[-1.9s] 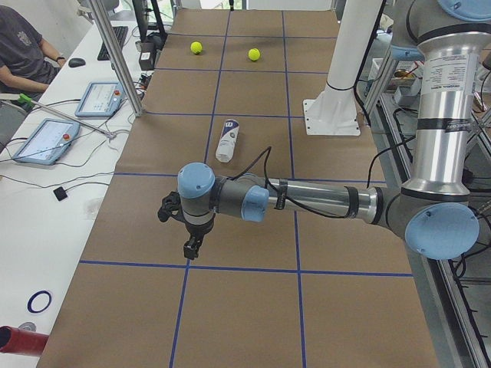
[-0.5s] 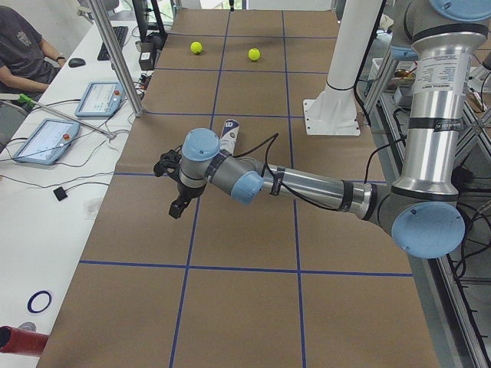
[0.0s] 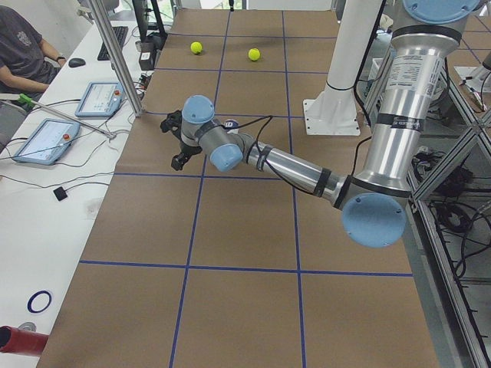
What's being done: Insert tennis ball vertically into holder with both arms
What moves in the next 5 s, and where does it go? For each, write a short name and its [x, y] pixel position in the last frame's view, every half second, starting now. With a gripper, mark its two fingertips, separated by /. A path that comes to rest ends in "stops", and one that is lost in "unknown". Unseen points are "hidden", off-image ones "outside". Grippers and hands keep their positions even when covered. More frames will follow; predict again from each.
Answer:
robot's left gripper: [181, 166]/[198, 151] [198, 127]/[216, 116] [214, 109]/[232, 105] [218, 110]/[237, 110] [223, 114]/[241, 116] [226, 113]/[243, 117] [228, 117]/[244, 122] [227, 119]/[244, 124] [226, 122]/[243, 127] [225, 124]/[241, 129] [225, 124]/[239, 129]

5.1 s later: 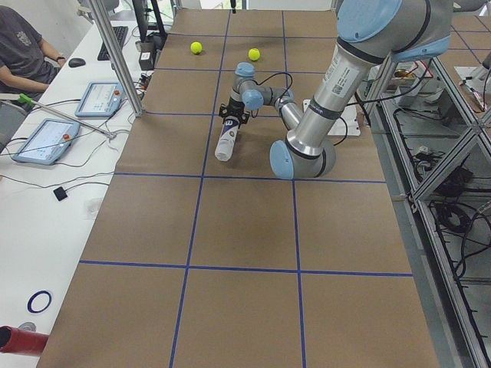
clear tennis ball can: [227, 139] [224, 117] [222, 96] [223, 89] [223, 82] [224, 76] [227, 83] [230, 90] [232, 94] stops
robot's left gripper: [225, 123]/[238, 128] [215, 102]/[229, 107] [213, 74]/[227, 75] [214, 61]/[227, 58] [215, 55]/[228, 50] [215, 62]/[228, 56] [219, 75]/[231, 70] [222, 78]/[235, 72] stops
robot's right gripper: [236, 12]/[236, 6] [235, 12]/[236, 6] [234, 11]/[234, 5] [232, 16]/[230, 10] [231, 21]/[229, 15] [231, 22]/[228, 17] stops

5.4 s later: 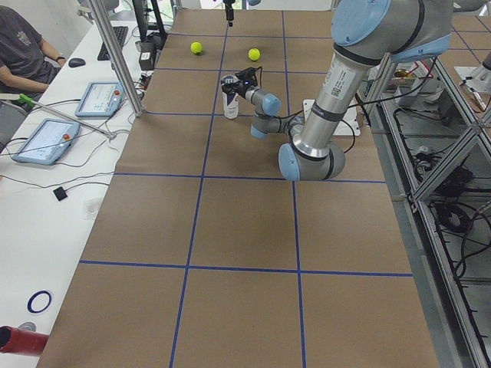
yellow tennis ball: [254, 54] [254, 54] [254, 54] [254, 54] [254, 54] [254, 54] [254, 54] [254, 54] [245, 53] [234, 51] [230, 56]
robot's right gripper: [232, 26]/[229, 20] [232, 27]/[230, 21] [237, 33]/[235, 27] [242, 48]/[241, 42] [250, 52]/[248, 46] [253, 56]/[251, 49] [255, 58]/[253, 52] [255, 57]/[253, 52] [240, 56]/[239, 50] [230, 54]/[230, 49] [227, 59]/[229, 54]

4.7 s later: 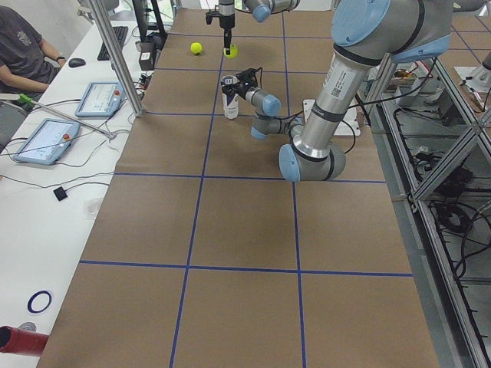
yellow tennis ball: [230, 51] [230, 59] [229, 66] [229, 70] [229, 73] [230, 88] [230, 110] stops
robot's right gripper: [229, 55]/[229, 49] [226, 62]/[229, 58] [226, 70]/[229, 65] [224, 75]/[227, 70] [225, 78]/[228, 72] [225, 78]/[229, 71] [223, 76]/[227, 68] [211, 58]/[213, 51] [194, 46]/[196, 38] [187, 46]/[189, 36] [189, 50]/[191, 40]

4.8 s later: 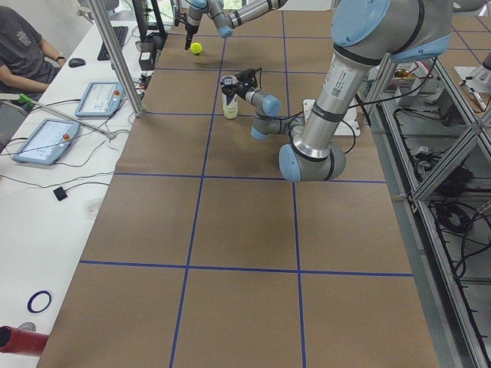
yellow tennis ball: [196, 48] [196, 48] [196, 48] [195, 48] [192, 48] [196, 52] [208, 59] [219, 66] [223, 68] [228, 71] [230, 78]
robot's right gripper: [188, 49]/[189, 38] [192, 51]/[193, 40] [195, 52]/[196, 42] [197, 52]/[197, 43] [192, 51]/[193, 43] [192, 54]/[195, 49] [207, 64]/[212, 60] [217, 69]/[222, 66] [222, 71]/[227, 68] [226, 74]/[231, 71] [226, 76]/[231, 72]

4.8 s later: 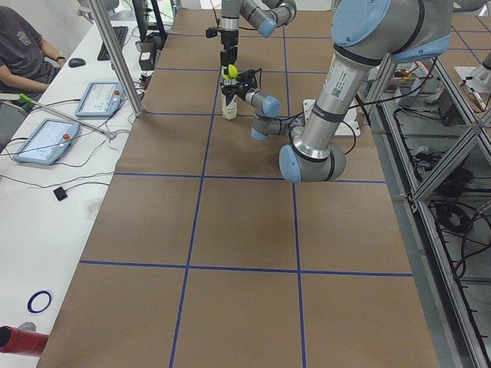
yellow tennis ball: [230, 72] [229, 87] [229, 101] [229, 101] [229, 101] hidden hidden hidden [229, 101] stops
robot's left gripper: [222, 84]/[235, 77] [222, 84]/[234, 78] [222, 84]/[235, 78] [222, 84]/[235, 77] [221, 85]/[235, 77] [224, 90]/[239, 81] [202, 112]/[215, 102] [174, 145]/[183, 134] [157, 173]/[165, 159] [180, 199]/[181, 177] [208, 221]/[205, 199]
robot's right gripper: [226, 75]/[231, 72] [225, 75]/[232, 71] [225, 75]/[232, 70] [222, 71]/[229, 67] [217, 64]/[225, 60] [217, 56]/[221, 50] [216, 45]/[218, 38] [216, 41]/[218, 32] [216, 35]/[217, 27] [216, 26]/[217, 18] [220, 15]/[222, 8]

